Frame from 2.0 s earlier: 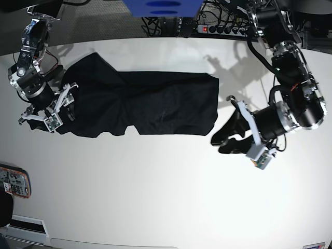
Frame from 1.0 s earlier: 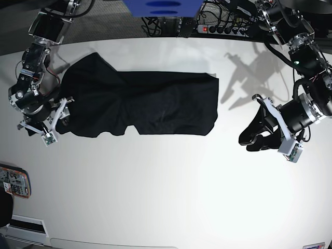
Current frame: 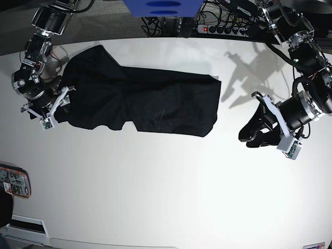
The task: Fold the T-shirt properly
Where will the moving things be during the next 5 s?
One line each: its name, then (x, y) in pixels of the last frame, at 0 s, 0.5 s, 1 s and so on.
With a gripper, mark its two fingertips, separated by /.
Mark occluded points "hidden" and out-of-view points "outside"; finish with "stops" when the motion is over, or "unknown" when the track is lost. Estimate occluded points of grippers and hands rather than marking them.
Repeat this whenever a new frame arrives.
black T-shirt: (134, 96) (137, 97) (140, 97) (143, 98) (140, 99) (132, 102) (124, 103) stops
robot's left gripper: (247, 149)/(240, 143) (247, 149)/(240, 143) (247, 149)/(240, 144) (247, 149)/(241, 144) (247, 150)/(241, 144) (255, 153)/(248, 147) (262, 153)/(255, 148) stops
robot's right gripper: (63, 103)/(47, 108) (57, 91)/(41, 95) (79, 93)/(64, 98) (80, 96)/(79, 96) (61, 110)/(61, 110) (46, 126)/(46, 127) (47, 138)/(46, 138) (48, 109)/(47, 109) (54, 111)/(47, 113) (59, 118)/(41, 125) (24, 125)/(7, 120)

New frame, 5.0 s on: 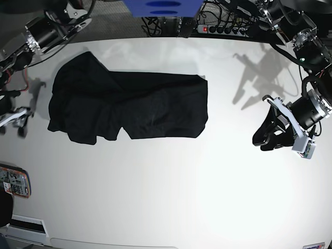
black T-shirt: (122, 103) (122, 103) (122, 103) (122, 103) (122, 103) (119, 104) (103, 109) (114, 113) (120, 110) (133, 110) (141, 110)
robot's right gripper: (24, 125)/(7, 120) (53, 113)/(40, 108) (58, 92)/(45, 87) (68, 92)/(54, 89) (88, 98)/(75, 97) (79, 95)/(78, 95) (52, 125)/(51, 126) (75, 129)/(73, 130) (87, 120)/(86, 121) (104, 131)/(103, 133) (120, 132)/(119, 133)

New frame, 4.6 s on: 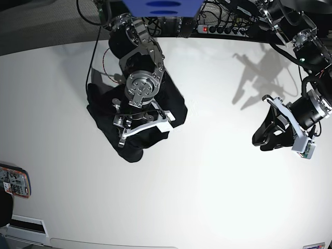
black T-shirt: (136, 112) (143, 110) (150, 108) (162, 103) stops
robot's left gripper: (261, 153)/(254, 148) (261, 152)/(254, 147) (260, 150)/(253, 145) (265, 151)/(258, 146) (265, 151)/(258, 146) (264, 151)/(257, 146) (267, 150)/(260, 145) stops
robot's right gripper: (109, 134)/(108, 135) (123, 124)/(122, 126) (145, 106)/(144, 108) (171, 89)/(164, 99) (164, 91)/(157, 101) (167, 77)/(155, 96) (160, 77)/(156, 104) (187, 97)/(176, 125) (193, 104)/(176, 131) (161, 127)/(139, 148) (131, 136)/(106, 153)

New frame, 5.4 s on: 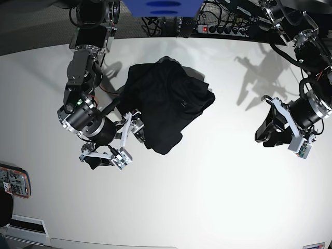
robot's right gripper: (131, 136)/(106, 153) (132, 134)/(107, 150) (124, 130)/(100, 143) (109, 140)/(85, 148) (109, 150)/(83, 160) (115, 138)/(90, 151) (113, 148)/(87, 161) (91, 147)/(63, 149) (99, 157)/(70, 162) (94, 148)/(65, 151) (103, 155)/(74, 155)

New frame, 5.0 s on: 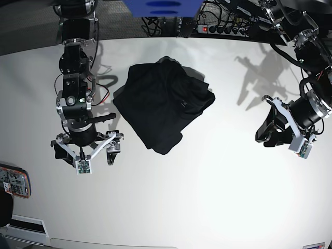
black T-shirt: (162, 103) (162, 103) (162, 103) (162, 103) (162, 103) (162, 103) (162, 103) (163, 103) (163, 104) (164, 105) (166, 109)
robot's left gripper: (263, 149)/(256, 144) (251, 150)/(243, 145) (240, 153)/(232, 150) (239, 152)/(231, 148) (237, 141)/(230, 137) (234, 139)/(233, 139) (204, 123)/(203, 123) (168, 91)/(167, 91) (177, 79)/(176, 79) (193, 98)/(193, 97) (213, 133)/(213, 133)
robot's right gripper: (103, 155)/(74, 155) (103, 155)/(74, 155) (103, 156)/(74, 156) (108, 155)/(78, 156) (108, 154)/(80, 156) (93, 155)/(92, 155) stops

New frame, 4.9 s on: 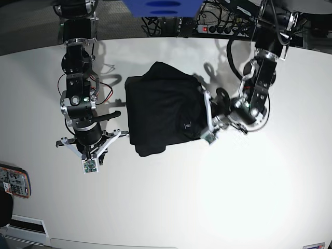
black T-shirt: (166, 109) (167, 109) (167, 109) (167, 109) (167, 109) (167, 109) (167, 109) (169, 110) (173, 111) (177, 113) (180, 116)
robot's left gripper: (206, 122)/(206, 122) (212, 143)/(212, 142) (229, 147)/(229, 147) (232, 140)/(232, 140) (231, 136)/(231, 135) (198, 115)/(198, 115) (189, 100)/(189, 100) (192, 112)/(191, 112) (199, 122)/(198, 122) (200, 137)/(200, 137) (183, 150)/(183, 150)
robot's right gripper: (94, 155)/(93, 155) (94, 155)/(94, 155) (93, 155)/(93, 155) (96, 143)/(96, 143) (108, 167)/(108, 167) (132, 150)/(132, 150) (132, 157)/(132, 157) (134, 145)/(134, 145) (126, 127)/(126, 128) (128, 110)/(128, 110) (134, 85)/(134, 85)

